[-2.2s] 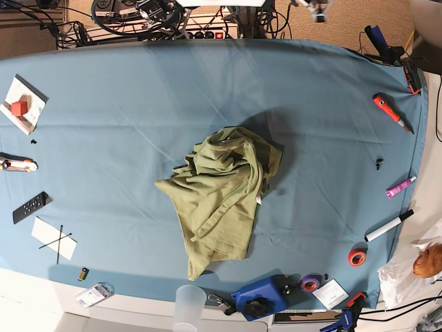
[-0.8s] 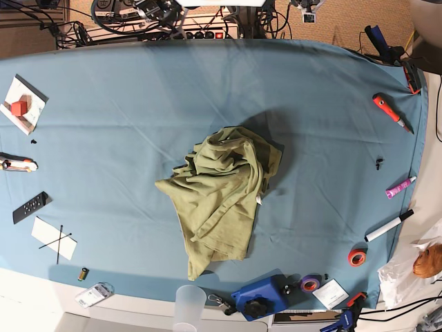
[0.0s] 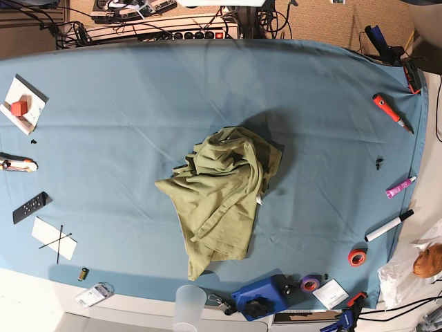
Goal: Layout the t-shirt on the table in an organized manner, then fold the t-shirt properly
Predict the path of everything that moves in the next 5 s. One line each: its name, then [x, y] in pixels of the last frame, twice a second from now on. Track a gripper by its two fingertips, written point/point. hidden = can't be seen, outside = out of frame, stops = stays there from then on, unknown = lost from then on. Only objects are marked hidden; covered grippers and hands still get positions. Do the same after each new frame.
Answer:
robot's left gripper: outside outside [347, 19]/[346, 19] [349, 62]/[348, 62] [351, 112]/[350, 112] [360, 137]/[347, 136] stops
robot's right gripper: outside outside [138, 25]/[138, 25] [140, 55]/[140, 55] [126, 96]/[125, 96] [139, 115]/[121, 125] [164, 134]/[146, 145] [163, 137]/[147, 147] [200, 132]/[185, 144] [202, 141]/[187, 154] [203, 142]/[189, 154]

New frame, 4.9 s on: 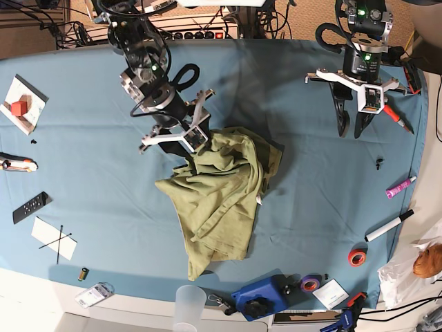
olive green t-shirt: [221, 192] [221, 192] [221, 192] [221, 192] [221, 192] [222, 193] [209, 193] [196, 193] [161, 192] [139, 191] [139, 191]
robot's left gripper: [360, 138]/[346, 137] [361, 149]/[348, 149] [337, 150]/[324, 147] [330, 148]/[316, 143] [330, 148]/[316, 143] [330, 148]/[316, 143] [330, 148]/[316, 143] [330, 159]/[316, 154] [261, 152]/[250, 145] [203, 182]/[192, 170] [208, 206]/[198, 187]
robot's right gripper: [203, 139]/[189, 150] [188, 149]/[188, 149] [171, 166]/[171, 167] [198, 125]/[185, 136] [203, 133]/[188, 150] [225, 134]/[210, 151] [187, 160]/[184, 162] [132, 184]/[128, 184] [71, 184]/[68, 183] [61, 153]/[58, 152] [62, 153]/[59, 152]

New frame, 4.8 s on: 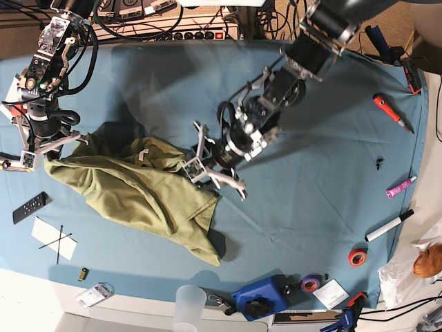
olive green t-shirt: [139, 191] [139, 191] [140, 191] [140, 191] [131, 194] [128, 210] [145, 234] [148, 235] [179, 212] [201, 193] [206, 192]
robot's left gripper: [198, 192]/[190, 180] [210, 208]/[201, 186] [209, 217]/[200, 195] [198, 204]/[197, 203] [212, 228]/[211, 227] [256, 270]/[255, 269] [303, 287]/[301, 286] [314, 285]/[313, 284] [344, 239]/[342, 238] [380, 198]/[378, 198] [372, 198]/[370, 198]
robot's right gripper: [61, 153]/[58, 152] [62, 153]/[59, 153] [67, 154]/[64, 154] [68, 155]/[65, 154] [51, 182]/[48, 181] [45, 207]/[42, 206] [52, 242]/[48, 242] [49, 250]/[46, 250] [59, 225]/[56, 225] [59, 217]/[55, 217] [58, 216]/[55, 216]

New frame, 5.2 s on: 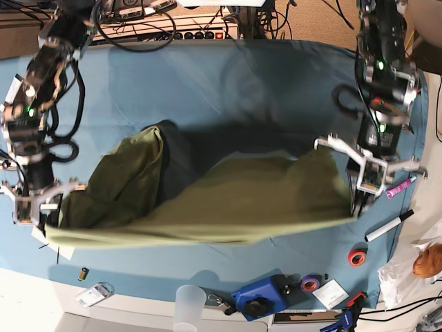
olive green t-shirt: [206, 196] [223, 211] [236, 220] [235, 212] [238, 211] [247, 210] [259, 208] [263, 207] [264, 208] [262, 218] [258, 236]
robot's left gripper: [365, 215]/[363, 214] [369, 262]/[367, 261] [374, 300]/[372, 299] [369, 261]/[367, 261] [379, 250]/[378, 250] [418, 254]/[417, 254] [422, 256]/[421, 256] [422, 256]/[420, 256] [422, 256]/[421, 256] [421, 257]/[420, 256] [420, 267]/[419, 267]
robot's right gripper: [54, 227]/[51, 227] [42, 271]/[41, 271] [51, 284]/[51, 283] [100, 253]/[88, 254] [146, 226]/[134, 231] [165, 201]/[154, 205] [156, 201]/[156, 201] [163, 217]/[150, 222] [186, 209]/[173, 213] [172, 217]/[170, 218] [142, 291]/[141, 291]

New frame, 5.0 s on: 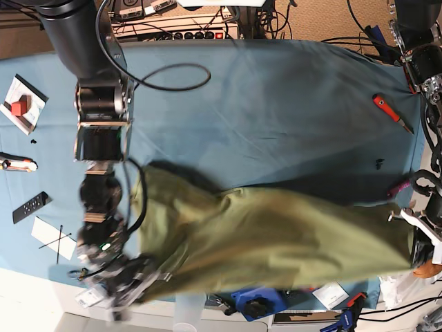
olive green t-shirt: [258, 236] [256, 244] [263, 213] [260, 186] [254, 161] [249, 138] [252, 129] stops
orange screwdriver: [391, 113] [391, 113] [391, 113] [393, 112] [395, 111] [397, 111] [399, 111] [400, 111] [400, 111] [400, 111] hidden
robot's left gripper: [420, 267]/[419, 267] [405, 261]/[403, 261] [412, 224]/[410, 223] [408, 171]/[407, 171] [388, 110]/[387, 110] [408, 94]/[406, 94] [417, 95]/[406, 93] [432, 97]/[414, 96] [433, 91]/[415, 90] outside/[434, 105] [434, 157]/[415, 156]
robot's right gripper: [142, 291]/[141, 291] [105, 312]/[103, 312] [117, 249]/[115, 249] [110, 167]/[108, 168] [125, 100]/[123, 100] [119, 71]/[117, 71] [113, 69]/[110, 70] [100, 93]/[91, 96] [84, 103]/[75, 105] [87, 105]/[71, 108] [91, 136]/[76, 136]

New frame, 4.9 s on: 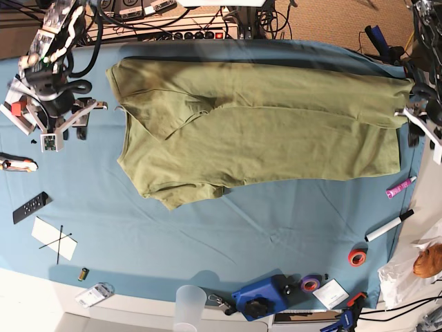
olive green t-shirt: [252, 127] [252, 127] [252, 127] [251, 128] [243, 136] [236, 144] [227, 145] stops
robot's left gripper: [433, 150]/[414, 149] [433, 159]/[415, 158] [415, 169]/[400, 171] [399, 166]/[385, 168] [383, 168]/[382, 168] [383, 202]/[382, 202] [358, 207]/[357, 207] [371, 208]/[358, 209] [404, 212]/[390, 214] stops
robot's right gripper: [88, 130]/[73, 131] [115, 152]/[103, 151] [124, 153]/[113, 152] [129, 150]/[118, 150] [136, 157]/[135, 157] [104, 168]/[103, 168] [92, 164]/[90, 164] [84, 177]/[75, 177] [84, 198]/[68, 198] [115, 188]/[102, 188] [114, 174]/[113, 174]

